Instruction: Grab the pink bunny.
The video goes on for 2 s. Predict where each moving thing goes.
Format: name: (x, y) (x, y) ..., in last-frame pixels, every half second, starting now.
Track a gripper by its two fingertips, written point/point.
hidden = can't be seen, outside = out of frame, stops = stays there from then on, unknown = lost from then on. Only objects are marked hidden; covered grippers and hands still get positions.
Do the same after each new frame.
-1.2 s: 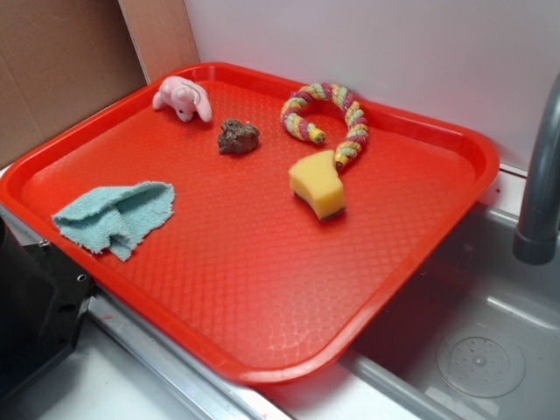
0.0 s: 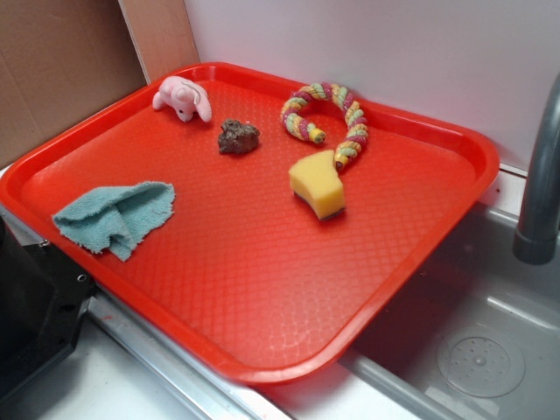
pink plush bunny: (182, 98) (182, 98) (182, 98) (181, 101) (171, 90)
robot's right gripper: outside (99, 25)/outside (138, 87)/(190, 63) (152, 109)/(199, 89) (159, 94)/(190, 83)

